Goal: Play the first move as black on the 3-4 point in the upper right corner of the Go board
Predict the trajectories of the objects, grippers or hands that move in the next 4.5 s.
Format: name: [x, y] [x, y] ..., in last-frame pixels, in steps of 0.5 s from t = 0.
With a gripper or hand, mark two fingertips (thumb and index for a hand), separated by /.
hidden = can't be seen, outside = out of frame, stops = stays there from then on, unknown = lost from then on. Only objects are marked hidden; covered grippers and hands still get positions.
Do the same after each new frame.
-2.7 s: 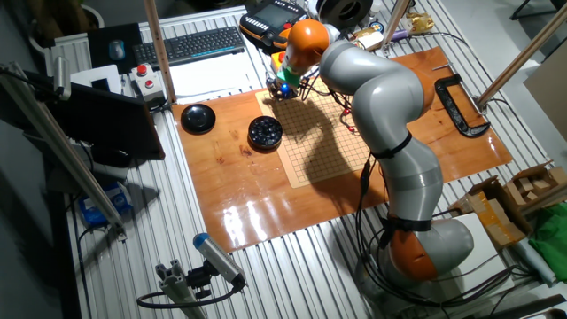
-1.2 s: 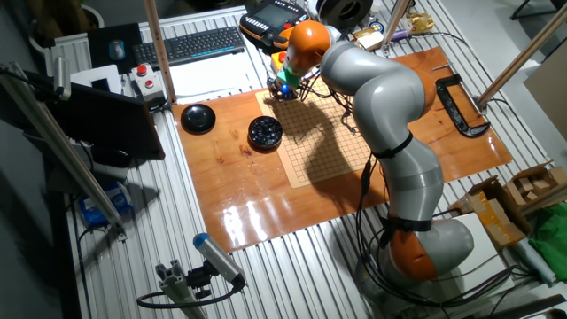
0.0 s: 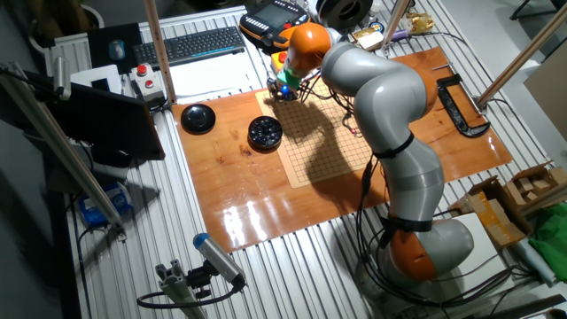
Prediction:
human hand: outside outside outside outside outside outside outside outside [224, 1]/[218, 7] [219, 21]/[218, 31]
gripper: [273, 99]/[274, 99] [273, 99]/[275, 100] [272, 98]/[276, 100] [273, 98]/[277, 100] [275, 99]/[279, 101] [277, 97]/[280, 98] [282, 92]/[282, 92] [289, 93]/[289, 93] [295, 97]/[295, 97] [303, 97]/[303, 97]

